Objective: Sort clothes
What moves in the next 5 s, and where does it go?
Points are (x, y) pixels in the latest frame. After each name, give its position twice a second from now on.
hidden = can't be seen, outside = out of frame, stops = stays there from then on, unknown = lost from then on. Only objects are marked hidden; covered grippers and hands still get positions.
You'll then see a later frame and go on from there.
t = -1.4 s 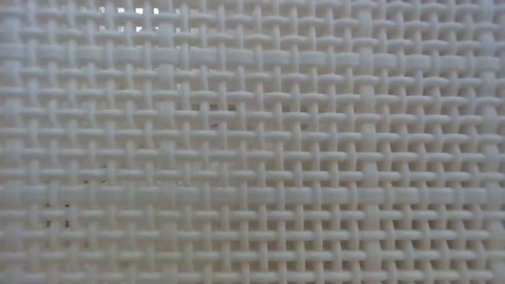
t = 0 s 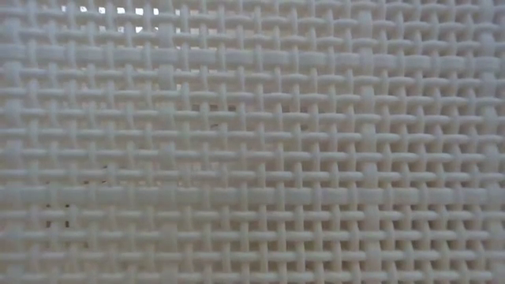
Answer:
white woven plastic basket: (252, 142) (254, 142) (262, 140) (279, 140) stops

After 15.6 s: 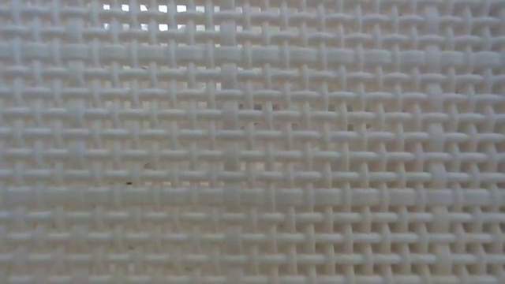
white woven plastic basket: (282, 140) (282, 140) (282, 140) (259, 139) (254, 139) stops

